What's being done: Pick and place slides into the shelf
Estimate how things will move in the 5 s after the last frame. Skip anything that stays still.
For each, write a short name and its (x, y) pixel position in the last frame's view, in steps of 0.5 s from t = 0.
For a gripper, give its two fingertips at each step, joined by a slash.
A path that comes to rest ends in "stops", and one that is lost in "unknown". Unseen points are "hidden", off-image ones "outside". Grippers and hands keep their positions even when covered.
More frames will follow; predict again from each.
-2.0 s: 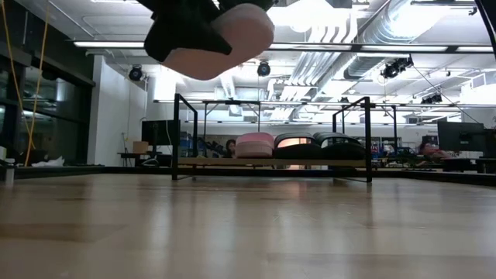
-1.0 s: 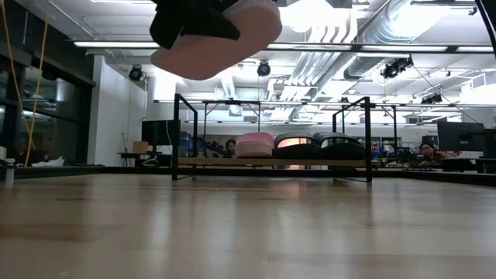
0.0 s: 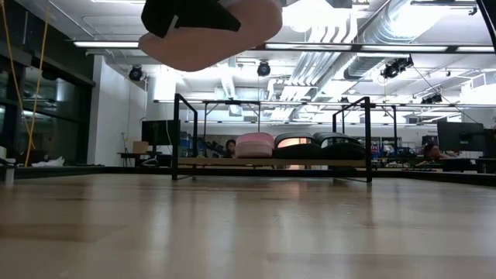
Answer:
pink slide: (211, 32) (212, 35) (214, 37) (214, 39) (213, 37) (211, 35) (210, 35) (211, 37) (209, 44) (205, 54) (201, 50)
robot's left gripper: (239, 6)/(239, 21) (238, 6)/(238, 21) (237, 5)/(238, 20) outside/(241, 14) outside/(242, 11) outside/(242, 7) (240, 2)/(241, 6) (239, 6)/(239, 8) (234, 15)/(234, 18) (228, 24)/(227, 27) (215, 19)/(213, 22)
robot's right gripper: (202, 39)/(202, 39) (207, 48)/(207, 48) (212, 57)/(212, 57) (207, 50)/(207, 50) (203, 45)/(203, 45) (201, 43)/(201, 43) (201, 43)/(201, 43) (201, 44)/(201, 44) (204, 47)/(207, 50) (215, 23)/(220, 29) (226, 13)/(228, 23)

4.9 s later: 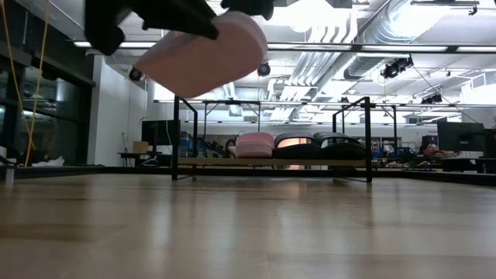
pink slide: (201, 55) (198, 40) (202, 55) (211, 46) (219, 46) (218, 63) (221, 80) (227, 95) (219, 105) (223, 122) (225, 124)
robot's left gripper: (220, 27)/(218, 30) (197, 6)/(194, 10) (208, 31)/(205, 34) (205, 10)/(204, 12) (207, 14)/(205, 16) (213, 36)/(211, 38) (215, 57)/(214, 58) (221, 75)/(220, 77) (212, 87)/(211, 89) (216, 105)/(215, 107) (219, 110)/(218, 112)
robot's right gripper: (223, 9)/(226, 19) (231, 5)/(230, 19) (232, 4)/(231, 18) (233, 6)/(232, 20) (234, 8)/(232, 22) (233, 8)/(232, 22) (233, 8)/(231, 21) (234, 9)/(232, 22) (234, 8)/(232, 21) (233, 7)/(232, 20) (235, 1)/(232, 15)

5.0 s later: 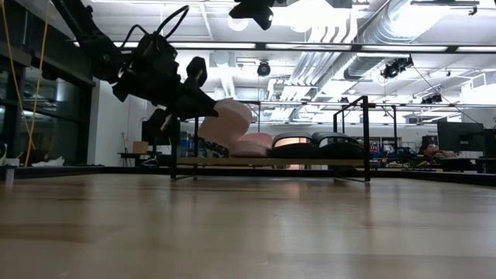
robot's left gripper: (219, 110)/(218, 112) (220, 110)/(219, 112) (220, 103)/(219, 105) (219, 102)/(218, 104) (219, 99)/(218, 101) (219, 97)/(218, 100) (220, 91)/(215, 97) (216, 78)/(210, 83) (217, 45)/(199, 49) (201, 4)/(185, 5) outside
robot's right gripper: (235, 1)/(232, 15) (241, 38)/(243, 44) (240, 98)/(243, 95) (232, 111)/(236, 108) (231, 113)/(232, 111) (229, 119)/(229, 119) (228, 116)/(228, 116) (229, 115)/(229, 115) (233, 117)/(233, 117) (228, 112)/(228, 112) (229, 121)/(229, 121)

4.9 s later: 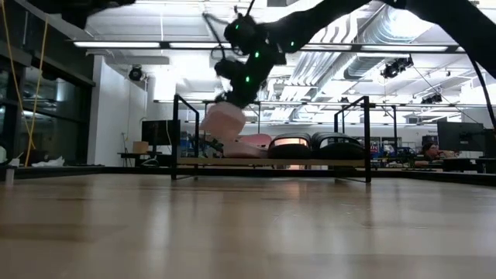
pink slide: (222, 122) (216, 128) (209, 134) (204, 138) (204, 141) stops
robot's right gripper: (229, 113)/(229, 113) (223, 121)/(223, 121) (213, 129)/(213, 129) (194, 132)/(199, 129) (201, 132)/(210, 125) (210, 129)/(218, 122) (224, 122)/(228, 116) (231, 126)/(233, 121) (234, 134)/(236, 130) (236, 144)/(238, 139) (235, 153)/(237, 148)

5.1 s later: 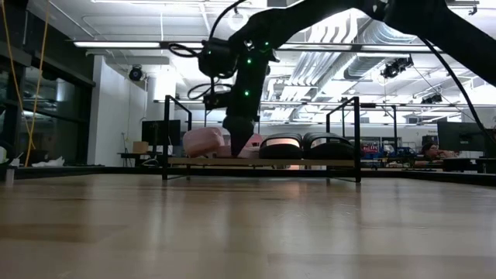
pink slide: (204, 143) (207, 143) (212, 143) (215, 144) stops
pink slide: (239, 146) (242, 146) (248, 146) (253, 145) (257, 145) stops
black slide: (281, 146) (284, 146) (291, 146) (294, 146) (296, 146) stops
black slide: (329, 146) (333, 146) (339, 146) (341, 146) stops
black-framed wooden shelf: (262, 140) (265, 140) (272, 140) (275, 140) stops
robot's right gripper: (236, 155)/(237, 150) (240, 155)/(240, 154) (251, 155)/(251, 155) (254, 142)/(254, 142) (263, 143)/(263, 143) (260, 144)/(260, 144) (260, 145)/(260, 145) (261, 146)/(262, 144) (260, 136)/(261, 135) (234, 76)/(236, 79) (207, 28)/(211, 34)

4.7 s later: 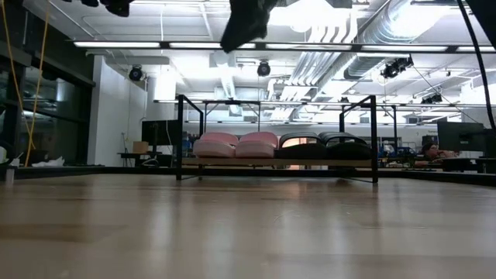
robot's right gripper: (224, 50)/(227, 55) outside/(196, 8) outside outside outside outside outside outside outside outside outside

